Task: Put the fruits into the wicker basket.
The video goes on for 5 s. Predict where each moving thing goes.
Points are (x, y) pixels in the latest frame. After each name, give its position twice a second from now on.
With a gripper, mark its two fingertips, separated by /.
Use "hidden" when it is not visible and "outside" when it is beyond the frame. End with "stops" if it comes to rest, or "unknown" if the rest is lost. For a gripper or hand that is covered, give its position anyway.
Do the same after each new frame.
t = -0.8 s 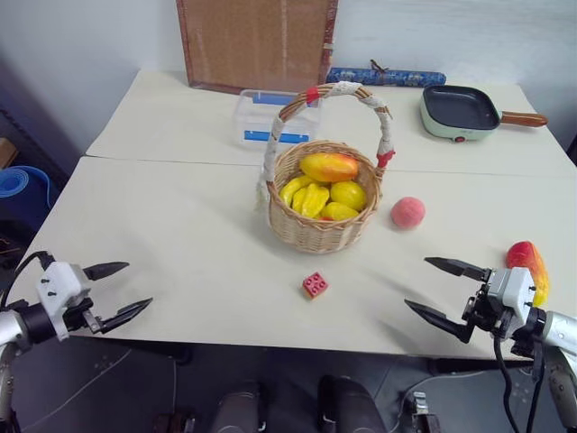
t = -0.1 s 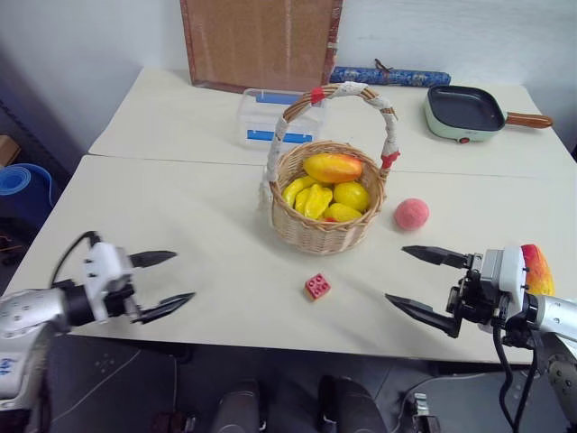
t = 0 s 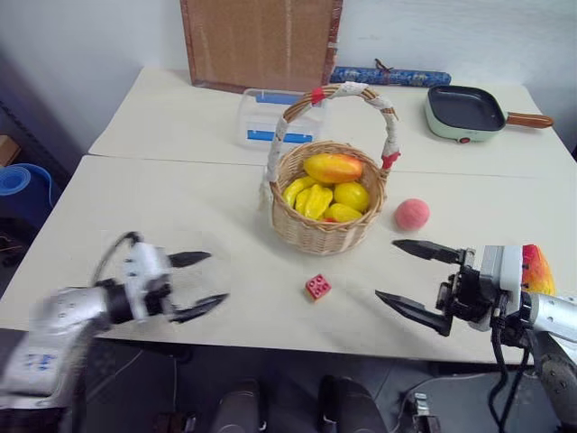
red toy brick: (317, 287) (272, 286) (227, 285) (168, 267) (123, 253) (118, 257) hidden hidden hidden hidden hidden
pink peach: (412, 215) (406, 212) (399, 209) (401, 210) (399, 209) (388, 204) (382, 199) (383, 181) (342, 189) (290, 203) (295, 205)
red and yellow mango: (535, 274) (527, 270) (520, 265) (521, 267) (519, 266) (506, 258) hidden (493, 252) (499, 254) (506, 257) (513, 257)
wicker basket with handle: (327, 184) (321, 183) (314, 182) (316, 182) (314, 181) (303, 180) (293, 179) (290, 179) (294, 178) (299, 177) (304, 178)
left gripper: (212, 254)/(229, 294) (218, 262)/(232, 292) (225, 269)/(234, 290) (171, 249)/(192, 266) (135, 226)/(161, 253) (180, 225)/(194, 270) (205, 224)/(218, 270) (202, 220)/(217, 265) (211, 219)/(225, 264) (222, 219)/(234, 263) (216, 224)/(226, 267)
right gripper: (391, 242)/(375, 290) (393, 250)/(378, 301) (394, 258)/(381, 312) (391, 248)/(373, 298) (430, 252)/(400, 290) (463, 239)/(427, 262) (397, 178)/(369, 193) (376, 163)/(358, 187) (398, 163)/(376, 195) (430, 167)/(403, 207) (534, 233)/(501, 253)

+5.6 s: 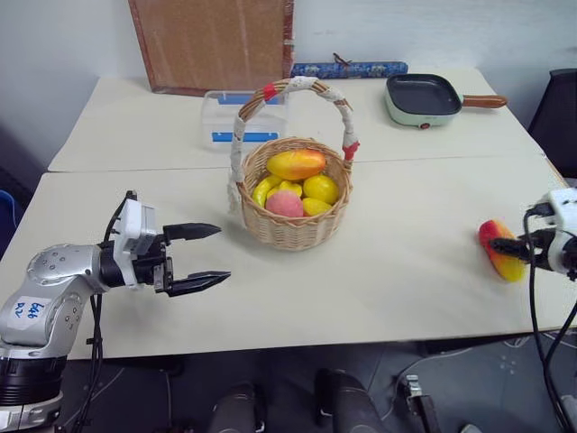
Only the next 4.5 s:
pink peach: (284, 206) (277, 206) (284, 204) (282, 205) (270, 207) (264, 207) (337, 187) (427, 169) (443, 167) (440, 168)
red and yellow mango: (502, 250) (392, 208) (298, 169) (310, 185) (297, 185) (297, 192) (380, 189) (467, 187) (481, 188) (478, 189)
wicker basket with handle: (293, 180) (286, 180) (291, 177) (291, 178) (277, 179) (279, 182) (373, 171) (464, 171) (480, 173) (477, 173)
left gripper: (222, 229)/(231, 273) (212, 228)/(224, 270) (201, 229)/(217, 268) (198, 221)/(215, 260) (193, 205)/(213, 241) (196, 210)/(215, 247) (212, 208)/(228, 244) (221, 201)/(235, 237) (197, 236)/(211, 275) (180, 259)/(196, 300)
right gripper: (514, 238)/(489, 243) (395, 198)/(378, 220) (303, 159)/(280, 184) (386, 176)/(370, 214) (356, 132)/(346, 170) (319, 155)/(316, 167) (411, 158)/(407, 165) (508, 168)/(490, 172) (523, 209)/(499, 238) (495, 235)/(475, 281)

